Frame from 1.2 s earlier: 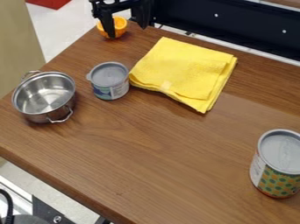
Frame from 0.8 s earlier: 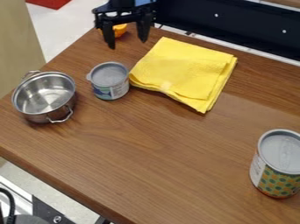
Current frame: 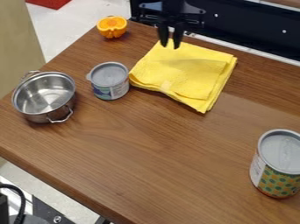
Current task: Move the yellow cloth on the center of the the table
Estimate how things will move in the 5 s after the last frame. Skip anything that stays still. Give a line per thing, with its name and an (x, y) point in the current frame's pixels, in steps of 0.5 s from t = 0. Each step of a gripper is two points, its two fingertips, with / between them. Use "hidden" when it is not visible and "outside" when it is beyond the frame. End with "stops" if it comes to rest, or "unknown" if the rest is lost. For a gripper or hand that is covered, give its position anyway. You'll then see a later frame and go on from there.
yellow cloth: (183, 73) (184, 73) (185, 75) (186, 76) (194, 79) (209, 86) (208, 105) (195, 126) (182, 148) (171, 165) (166, 168)
black robot gripper: (164, 46)/(176, 49) (177, 57)/(182, 58) (178, 64)/(183, 64) (180, 70)/(184, 71) (187, 76)/(191, 77) (201, 83)/(206, 83) (200, 101)/(205, 101) (186, 122)/(191, 123) (173, 143)/(178, 144) (161, 161)/(166, 162) (157, 166)/(162, 168)

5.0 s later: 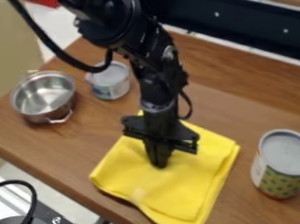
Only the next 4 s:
black robot gripper: (157, 166)/(162, 168) (160, 154)/(166, 155) (161, 143)/(167, 145) (162, 129)/(168, 130) (166, 108)/(172, 109) (184, 87)/(189, 88) (193, 72)/(200, 73) (184, 63)/(196, 64) (180, 65)/(203, 67)

